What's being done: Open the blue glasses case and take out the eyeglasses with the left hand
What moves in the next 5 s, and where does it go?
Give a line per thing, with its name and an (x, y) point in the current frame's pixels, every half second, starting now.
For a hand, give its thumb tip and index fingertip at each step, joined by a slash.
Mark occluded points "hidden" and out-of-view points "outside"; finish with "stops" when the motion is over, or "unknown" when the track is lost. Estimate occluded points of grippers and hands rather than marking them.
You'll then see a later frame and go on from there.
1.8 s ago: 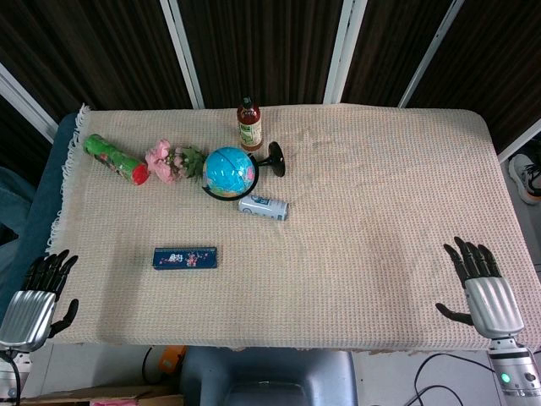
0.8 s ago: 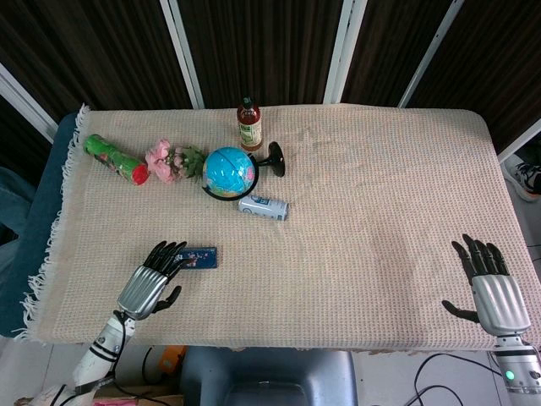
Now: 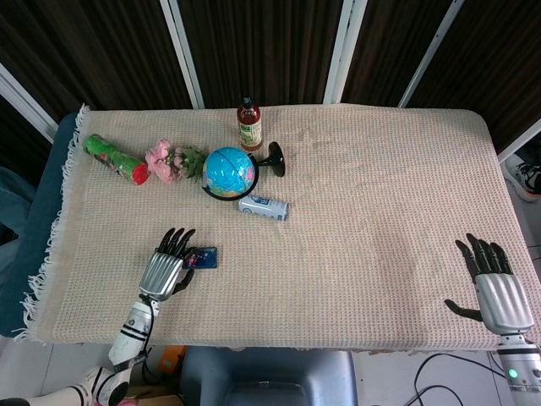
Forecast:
blue glasses case: (185, 258) (185, 258) (187, 256) (187, 251) (188, 246) (188, 244) (188, 244) (184, 246) (176, 259) (178, 271) (183, 277)
thin-framed eyeglasses: hidden hidden hidden hidden (187, 256) (187, 256) (187, 256) (186, 259) (183, 267) (188, 272) (196, 273)
left robot hand: (192, 270)/(197, 249) (194, 268)/(196, 249) (195, 266)/(199, 248) (198, 247)/(202, 227) (198, 233)/(204, 213) (183, 242)/(192, 230) (150, 269)/(161, 255) (149, 271)/(158, 261) (154, 293)/(164, 283) (168, 310)/(180, 298) (183, 318)/(201, 299)
right robot hand: (445, 300)/(456, 241) (446, 300)/(457, 240) (446, 300)/(457, 240) (450, 300)/(462, 239) (452, 300)/(466, 239) (448, 302)/(462, 242) (442, 304)/(453, 244) (444, 304)/(456, 244) (444, 305)/(456, 245) (446, 307)/(459, 245) (451, 307)/(467, 245)

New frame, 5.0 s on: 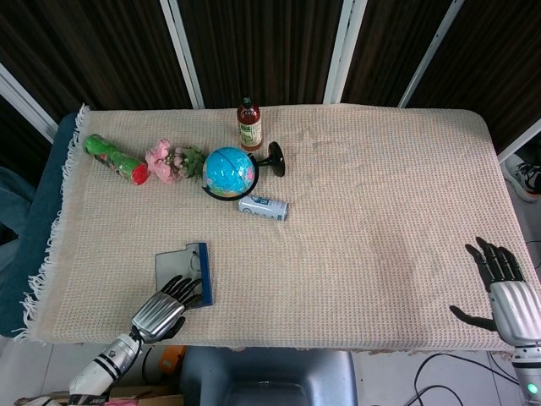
blue glasses case: (183, 277) (191, 280) (199, 284) (209, 289) (219, 287) (225, 282) stops
thin-framed eyeglasses: (196, 273) (203, 276) (210, 278) (218, 278) (221, 272) (224, 266) stops
left robot hand: (183, 318)/(201, 299) (194, 321)/(212, 300) (206, 322)/(223, 301) (222, 312)/(238, 294) (230, 290)/(245, 276) (231, 280)/(246, 257) (221, 269)/(232, 249) (217, 264)/(226, 248) (216, 264)/(224, 251) stops
right robot hand: (451, 307)/(467, 245) (451, 307)/(468, 245) (453, 307)/(470, 245) (458, 305)/(477, 243) (463, 304)/(485, 241) (462, 304)/(483, 241) (459, 305)/(479, 242) stops

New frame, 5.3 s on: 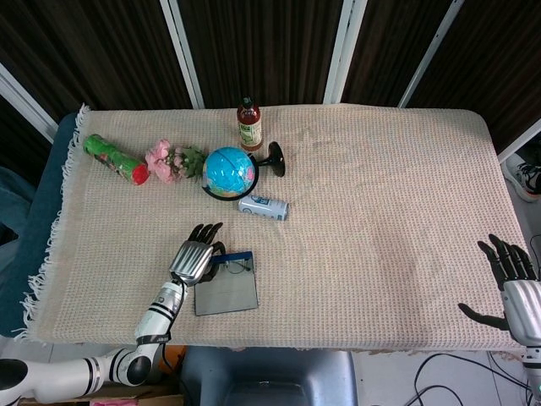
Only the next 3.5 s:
blue glasses case: (225, 283) (223, 282) (219, 276) (214, 265) (212, 258) (216, 255) stops
thin-framed eyeglasses: (224, 267) (223, 266) (222, 263) (218, 254) (223, 292) (224, 296) stops
left robot hand: (217, 265)/(225, 254) (218, 262)/(226, 252) (217, 257)/(223, 247) (212, 247)/(219, 237) (205, 238)/(212, 230) (183, 217)/(187, 209) (166, 228)/(170, 204) (115, 299)/(117, 259)
right robot hand: (459, 304)/(478, 242) (459, 304)/(478, 242) (459, 305)/(478, 243) (460, 305)/(480, 242) (460, 304)/(480, 242) (460, 304)/(481, 242) (458, 305)/(477, 242) (449, 309)/(462, 247)

